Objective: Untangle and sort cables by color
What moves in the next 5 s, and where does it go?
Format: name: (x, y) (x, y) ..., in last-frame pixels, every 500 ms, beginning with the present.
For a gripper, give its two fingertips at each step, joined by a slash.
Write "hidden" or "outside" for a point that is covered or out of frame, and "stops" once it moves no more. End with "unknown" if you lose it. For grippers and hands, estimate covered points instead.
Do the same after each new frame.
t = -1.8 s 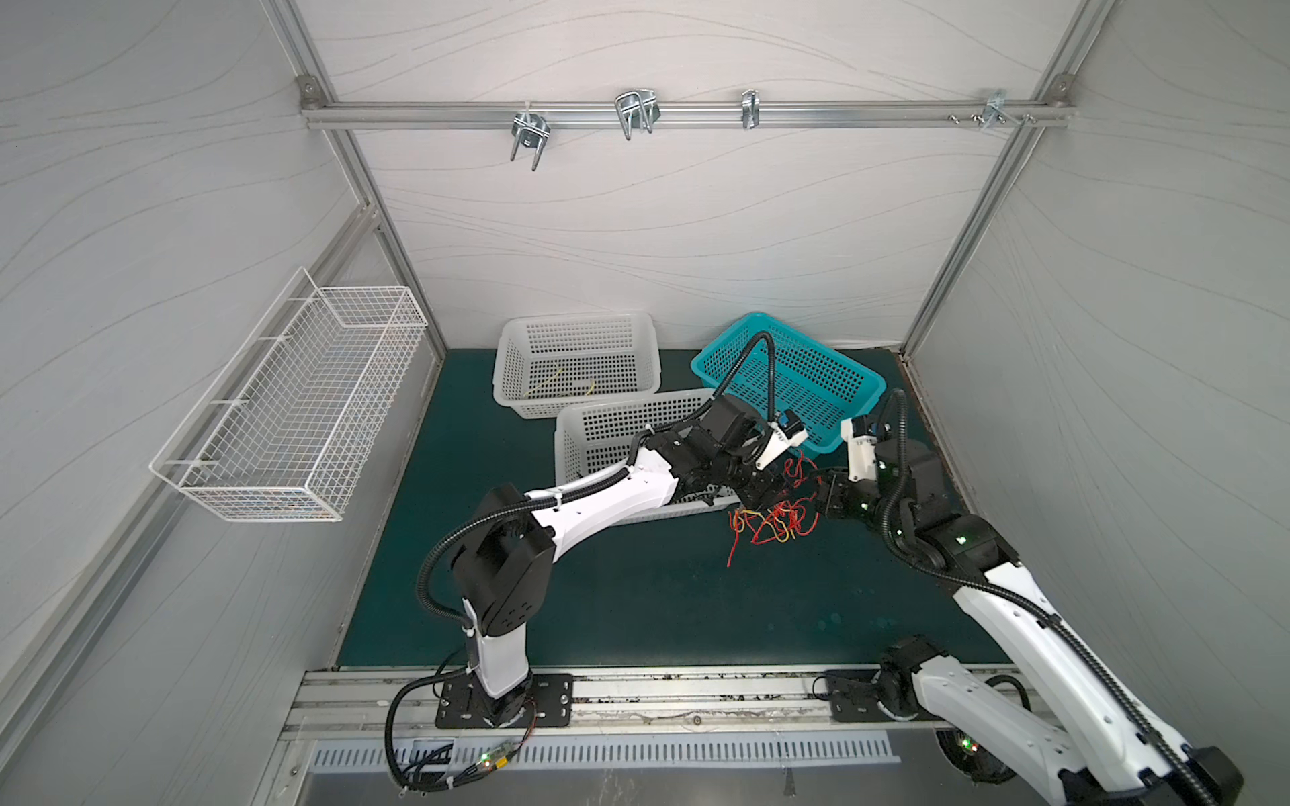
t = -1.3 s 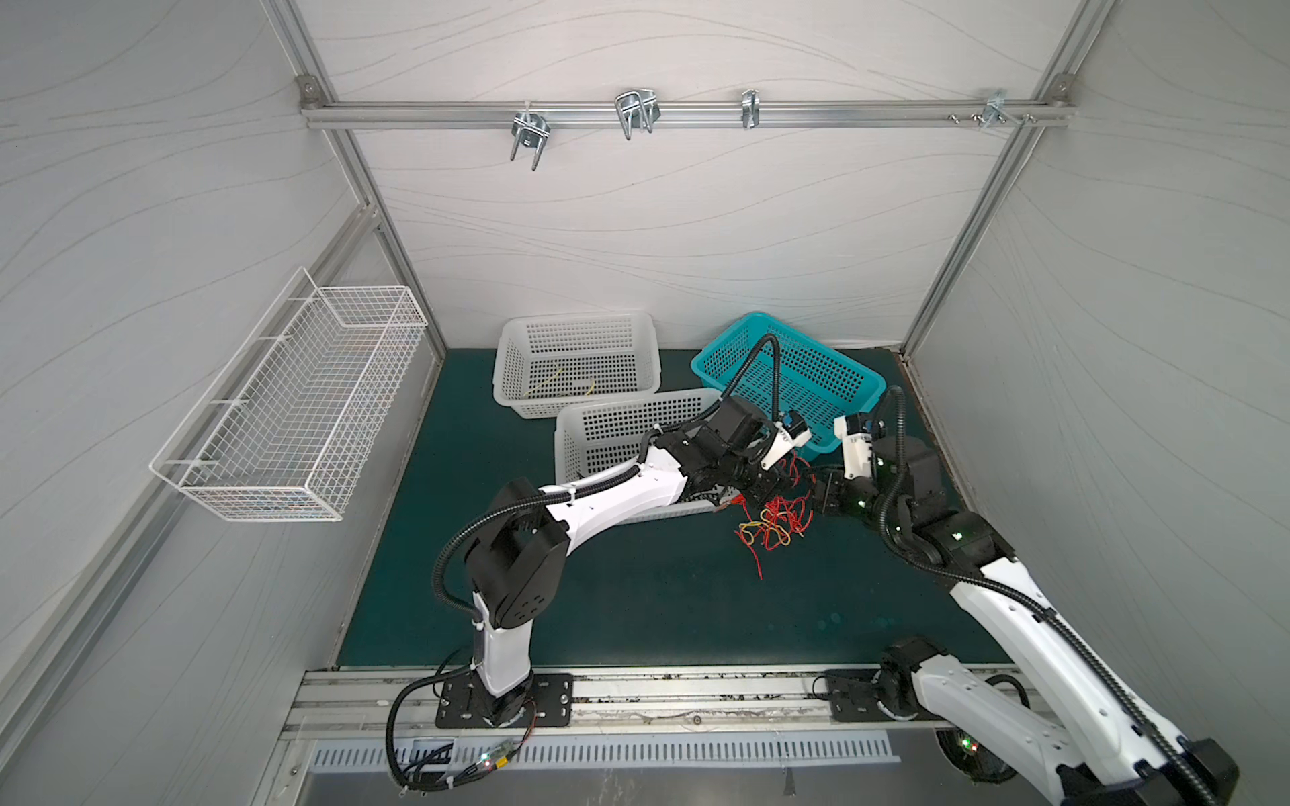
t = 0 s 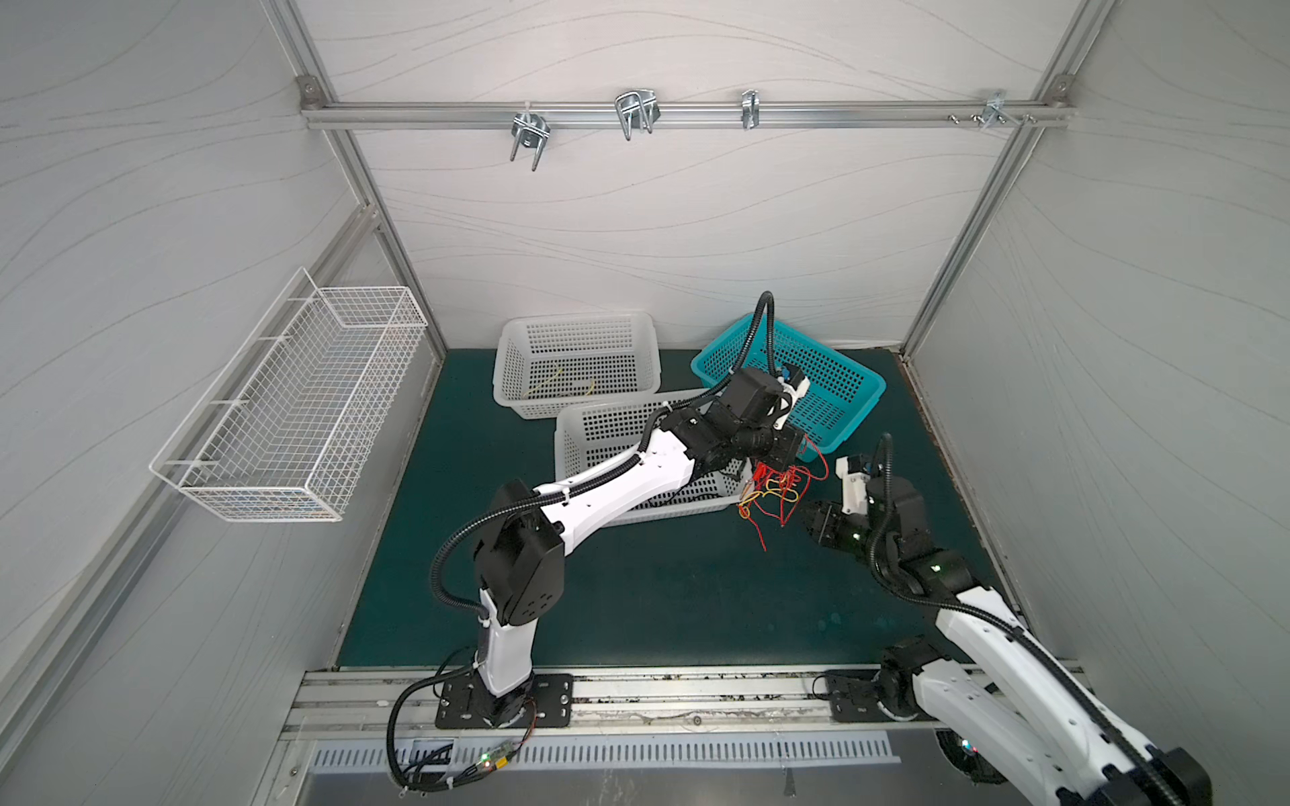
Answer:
red cable: (780, 484) (776, 484) (779, 484) (796, 488) (820, 497) (831, 500) (827, 503) (809, 511) (796, 517) (776, 526) (777, 533)
yellow cable: (770, 492) (764, 494) (764, 494) (783, 502) (824, 516) (853, 521) (845, 520) (820, 514) (806, 513) (790, 522) (793, 521)
left gripper: (778, 465)/(788, 459) (778, 465)/(788, 459) (776, 465)/(787, 459) (779, 468)/(789, 462) (787, 476)/(796, 470) (795, 482)/(803, 476) (791, 491)/(799, 484) (784, 496)/(793, 487) (797, 507)/(811, 495) stops
right gripper: (810, 510)/(808, 530) (792, 498)/(792, 518) (791, 493)/(789, 511) (813, 503)/(813, 511) (854, 514)/(854, 522) (889, 514)/(887, 522) (881, 507)/(879, 515) (851, 497)/(849, 505) (837, 490)/(835, 498) (822, 490)/(820, 498) (824, 488)/(822, 499)

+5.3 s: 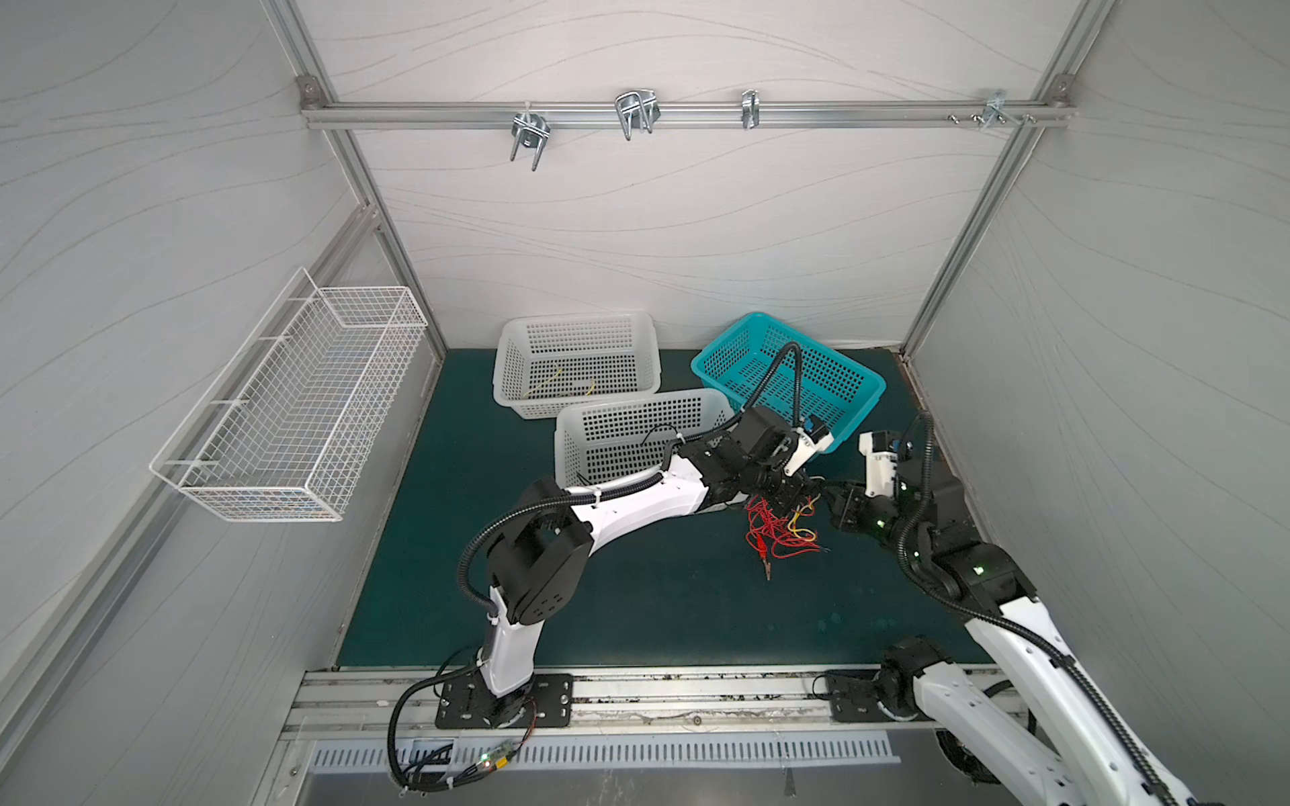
red cable: (776, 530) (775, 518) (774, 508) (776, 505) (794, 496) (812, 492) (811, 490) (791, 493) (779, 492) (778, 492) (801, 483)
yellow cable: (798, 520) (795, 500) (792, 484) (794, 482) (801, 477) (801, 460) (802, 453) (799, 455) (798, 454) (802, 453) (812, 463)
left gripper: (804, 502)/(816, 490) (794, 491)/(804, 482) (786, 482)/(794, 476) (786, 482)/(794, 476) (789, 477)/(797, 471) (782, 449)/(790, 441) (783, 439)/(791, 431) (786, 438)/(792, 429) (790, 434)/(796, 427) (794, 435)/(800, 429) (804, 440)/(810, 434)
right gripper: (828, 486)/(826, 502) (818, 492)/(815, 508) (806, 495)/(802, 511) (801, 488)/(798, 498) (821, 496)/(819, 504) (856, 515)/(854, 523) (856, 509)/(853, 525) (834, 492)/(830, 514) (815, 484)/(812, 507) (818, 480)/(815, 497) (843, 480)/(839, 491)

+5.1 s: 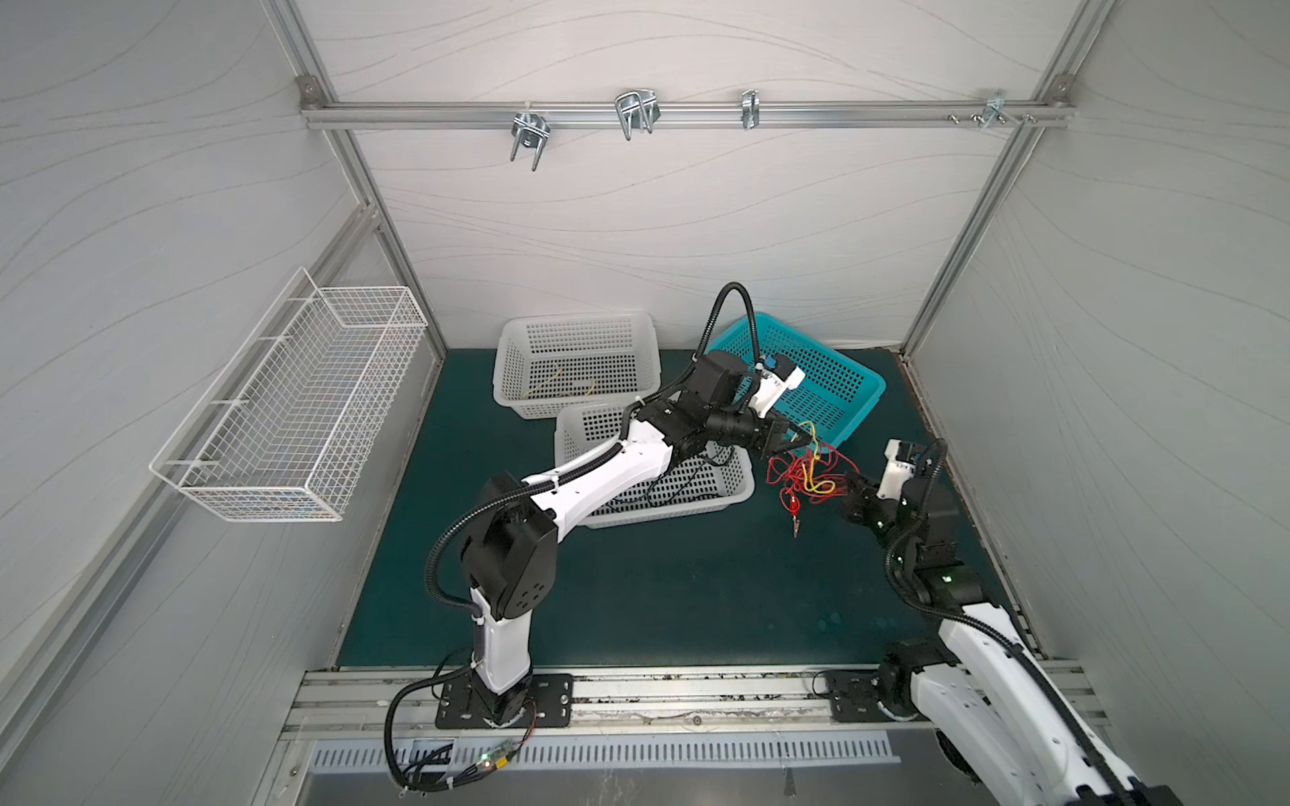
red cable: (806, 482) (796, 498) (784, 505) (773, 505) (773, 502) (777, 507) (776, 507) (798, 519) (794, 521) (781, 515) (776, 513)
yellow cable: (814, 465) (814, 454) (810, 447) (811, 443) (818, 438) (818, 434) (817, 439) (813, 463) (786, 460) (768, 455) (766, 462)
left gripper: (806, 441)/(812, 435) (805, 433)/(811, 427) (805, 429)/(811, 423) (807, 426)/(813, 420) (808, 421)/(814, 415) (810, 420)/(816, 414) (809, 426)/(815, 420) (801, 447)/(806, 441) (778, 446)/(784, 440) (758, 440)/(764, 434) (759, 449)/(765, 443)
right gripper: (849, 480)/(845, 490) (849, 485)/(845, 506) (817, 482)/(814, 505) (791, 476)/(788, 496) (796, 469)/(792, 486) (787, 463)/(783, 477) (790, 465)/(786, 475) (826, 494)/(821, 503) (835, 487)/(830, 500) (819, 472)/(817, 490) (809, 454)/(812, 474)

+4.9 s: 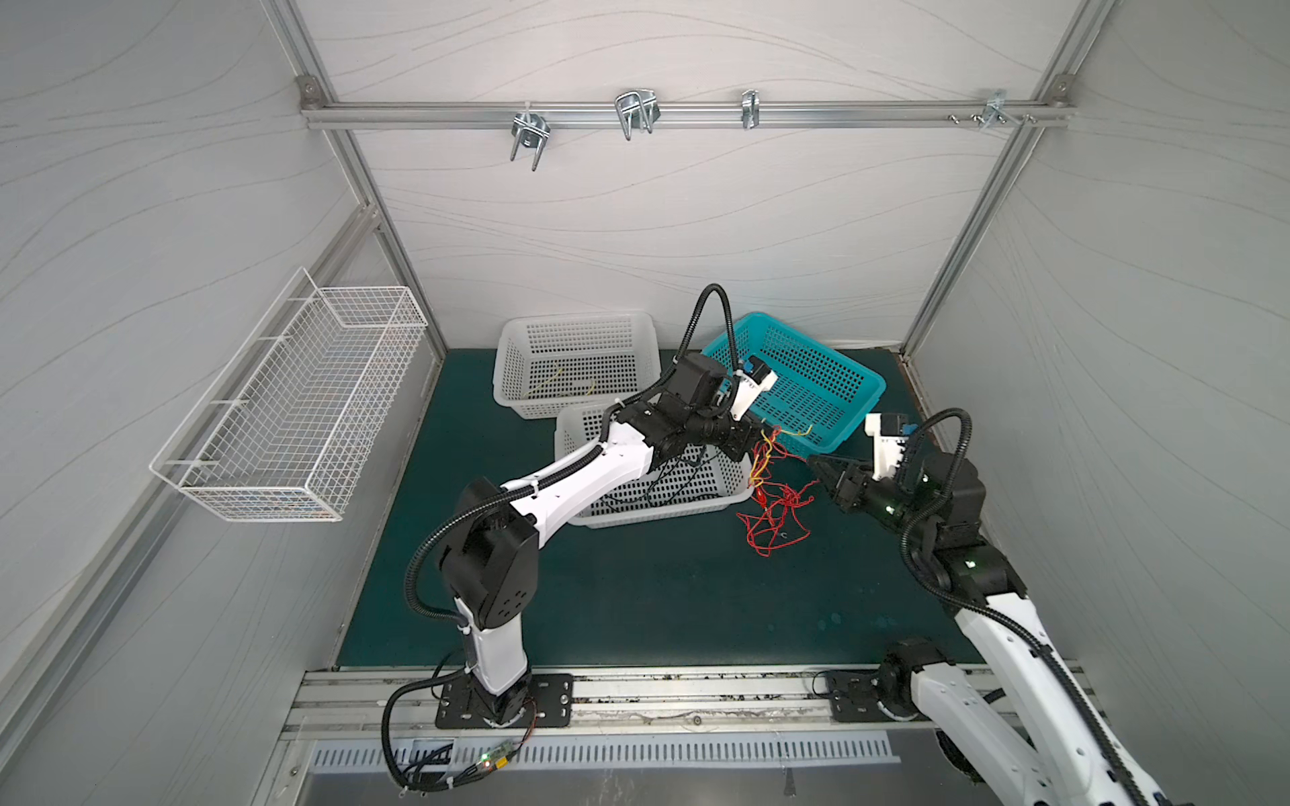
yellow cable: (764, 457) (774, 480) (770, 480) (766, 480) (766, 480) (779, 478) (770, 471) (744, 456) (709, 423) (654, 381) (615, 382)
left gripper: (756, 445)/(762, 439) (772, 465)/(778, 459) (766, 471)/(772, 465) (762, 476)/(768, 469) (762, 476)/(768, 469) (762, 478)/(768, 472) (749, 472)/(755, 466) (726, 459)/(733, 453) (697, 431)/(703, 426) (646, 386)/(653, 383) (614, 378)/(621, 376)
right gripper: (810, 459)/(812, 480) (806, 431)/(810, 449) (797, 436)/(801, 453) (788, 439)/(792, 455) (786, 442)/(789, 452) (808, 449)/(809, 457) (834, 458)/(834, 466) (861, 469)/(860, 477) (874, 478)/(872, 488) (849, 476)/(848, 493) (839, 479)/(840, 496)

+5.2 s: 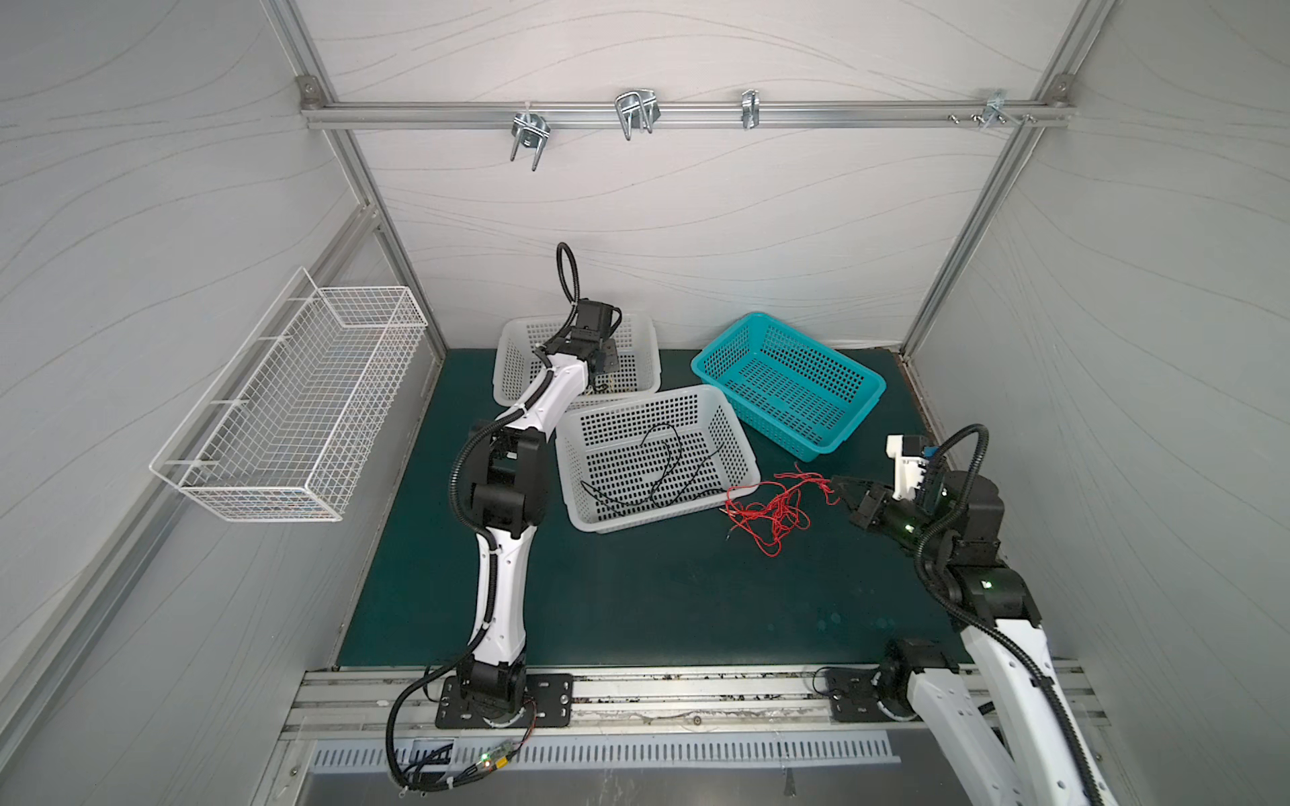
red cable: (776, 510) (776, 510) (794, 506) (805, 503) (809, 502) (811, 502) (813, 501) (807, 499) (802, 496) (796, 496) (784, 496)
left gripper: (601, 375)/(609, 373) (599, 379)/(619, 375) (667, 413)/(683, 405) (721, 472)/(741, 458) (758, 500)/(777, 482) (774, 499)/(791, 484) (770, 484)/(778, 476) (750, 447)/(757, 440) (729, 417)/(735, 411) stops
right gripper: (835, 480)/(836, 498) (836, 478)/(836, 488) (849, 465)/(846, 474) (860, 456)/(858, 464) (862, 451)/(860, 459) (862, 451)/(860, 459) (872, 453)/(870, 462) (878, 484)/(875, 493) (883, 508)/(877, 521) (869, 500)/(865, 522) (836, 478)/(836, 502)

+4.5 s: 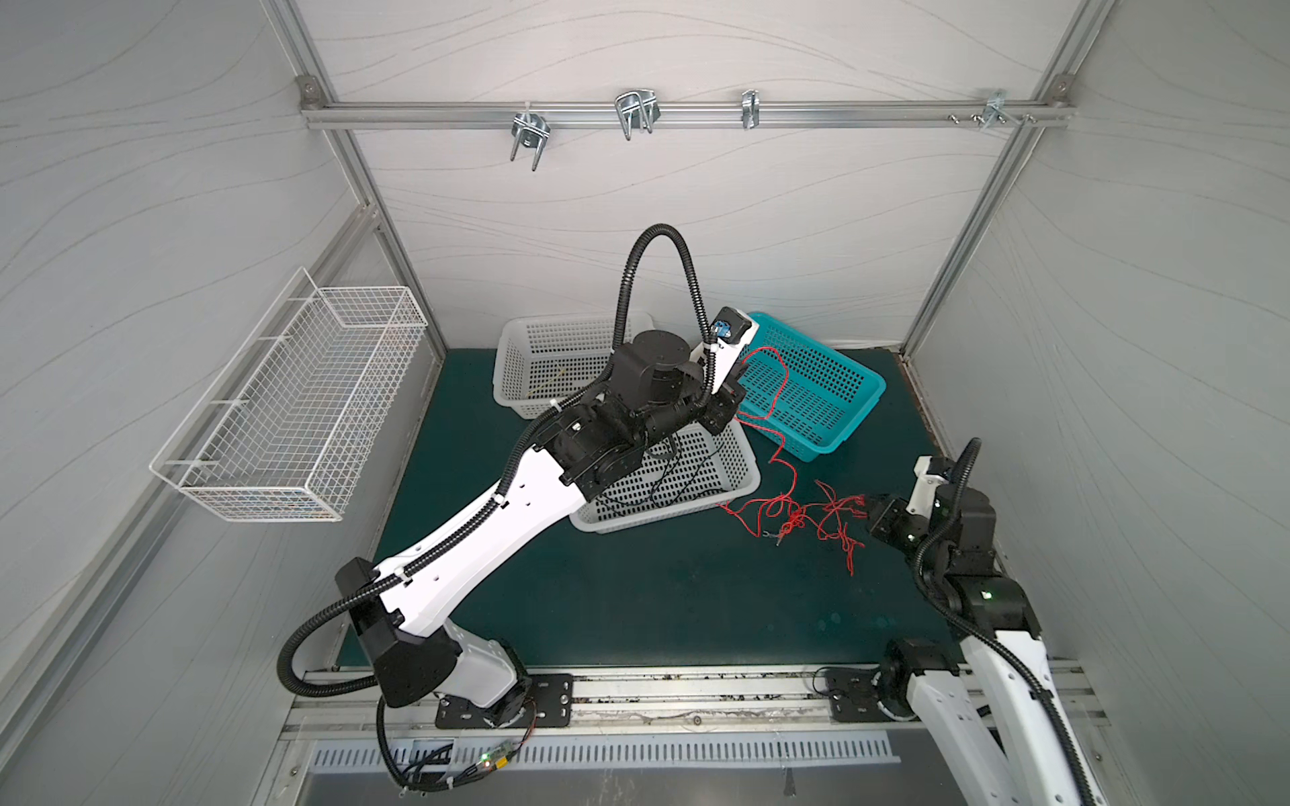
left gripper: (732, 417)/(738, 411) (734, 417)/(740, 411) (732, 417)/(738, 411) (715, 413)/(721, 407) (709, 419)/(715, 412) (714, 432)/(720, 424) (747, 442)/(753, 434) (774, 460)/(782, 452) (795, 456)/(802, 446) (796, 448)/(802, 441) (794, 442)/(801, 436)
right gripper: (869, 500)/(865, 522) (836, 478)/(836, 502) (800, 509)/(798, 530) (823, 494)/(821, 507) (834, 469)/(832, 479) (836, 442)/(834, 450) (825, 446)/(823, 454) (815, 447)/(813, 455) (819, 450)/(818, 466) (820, 458)/(823, 477) (825, 489)/(824, 511)

